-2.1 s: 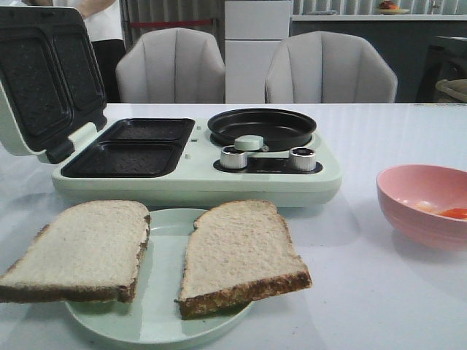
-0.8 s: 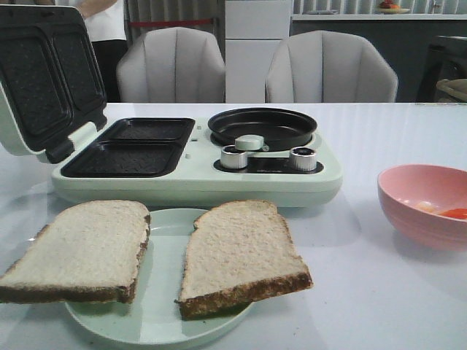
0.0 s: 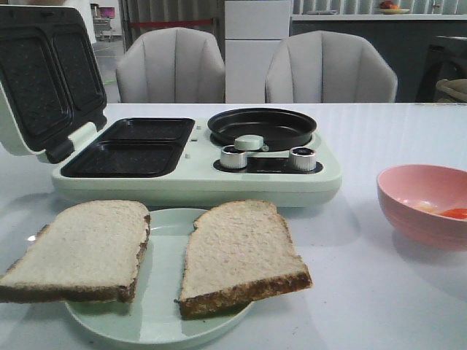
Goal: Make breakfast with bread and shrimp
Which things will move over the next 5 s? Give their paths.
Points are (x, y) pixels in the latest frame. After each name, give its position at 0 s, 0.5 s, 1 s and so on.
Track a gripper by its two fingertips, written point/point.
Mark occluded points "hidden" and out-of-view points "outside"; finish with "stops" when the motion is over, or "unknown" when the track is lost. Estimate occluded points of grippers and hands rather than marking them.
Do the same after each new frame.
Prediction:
pale bread slice: (82, 252) (82, 252) (82, 252) (82, 252) (82, 252) (83, 250) (88, 236) (96, 176) (117, 60) (151, 61) (159, 88)
robot's left gripper: outside outside outside outside (18, 207)/(12, 289) (52, 215)/(48, 290) (50, 235)/(50, 261) (32, 144)/(37, 166) (40, 6)/(50, 26) (115, 22)/(120, 37) (133, 66)/(136, 77)

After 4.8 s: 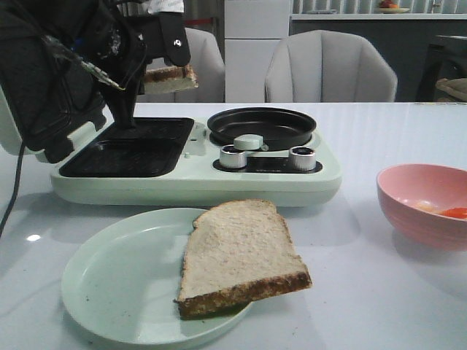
pale bread slice: (162, 79) (156, 101) (151, 117) stops
robot's left gripper: (133, 48)/(137, 61) (130, 76)/(133, 88) (130, 66)/(139, 98) (101, 36)/(111, 75) (24, 9)/(66, 43) outside outside stops
robot's right gripper: outside outside outside outside outside outside outside outside (324, 203)/(376, 237) (276, 219)/(320, 247) (248, 242)/(277, 258)

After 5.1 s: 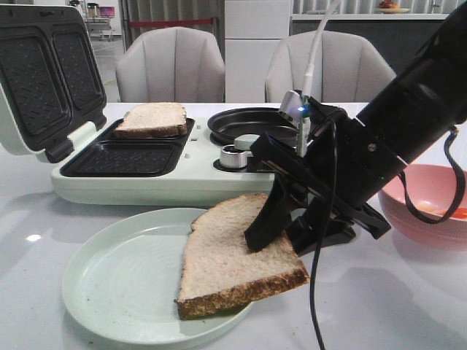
brown bread slice: (241, 254) (237, 221) (187, 101) (143, 117) (123, 131) (125, 140) (128, 150) stops
robot's right gripper: (251, 242)/(273, 255) (253, 216)/(272, 227) (180, 55)/(198, 71) (136, 89)/(151, 102) (130, 112)/(153, 132) (143, 109)/(173, 126) (210, 43)/(247, 51) (344, 8)/(392, 10) outside outside outside

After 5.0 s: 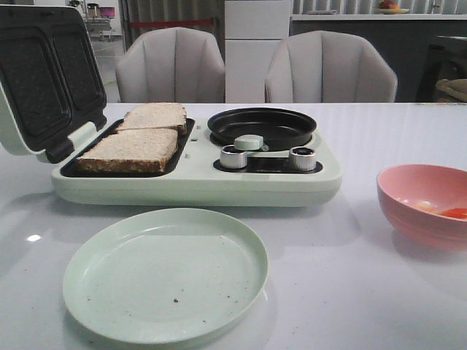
mint sandwich maker lid: (45, 82) (45, 82) (45, 82) (45, 82) (52, 85) (83, 99) (113, 113) (125, 122) (127, 128) (128, 132) (128, 132)
robot's left gripper: outside outside outside outside outside outside (40, 25)/(46, 20) (72, 21)/(78, 18) (13, 27)/(21, 25) outside outside

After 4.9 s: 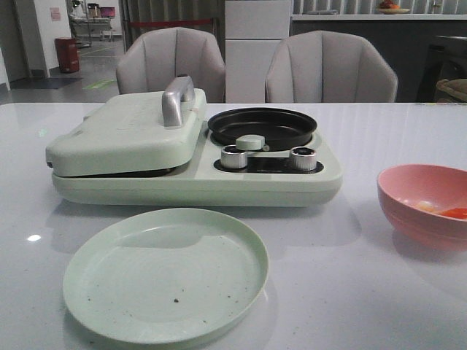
pink bowl: (431, 206) (431, 206) (431, 206) (430, 206) (422, 194) (394, 75) (320, 27) (288, 46) (281, 54) (278, 47) (287, 30)
orange shrimp: (444, 212) (444, 212) (444, 212) (443, 212) (429, 201) (390, 93) (320, 56) (294, 79) (283, 88) (273, 112) (267, 136)
robot's right gripper: outside outside outside outside outside (441, 43)/(457, 38) outside (308, 0)/outside outside (288, 3)/outside outside

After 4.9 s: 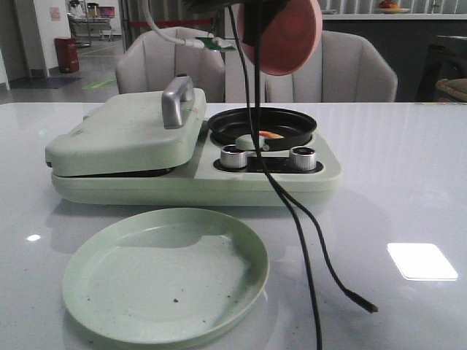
pink bowl: (279, 30) (308, 31) (404, 80) (448, 152) (448, 207) (445, 220) stops

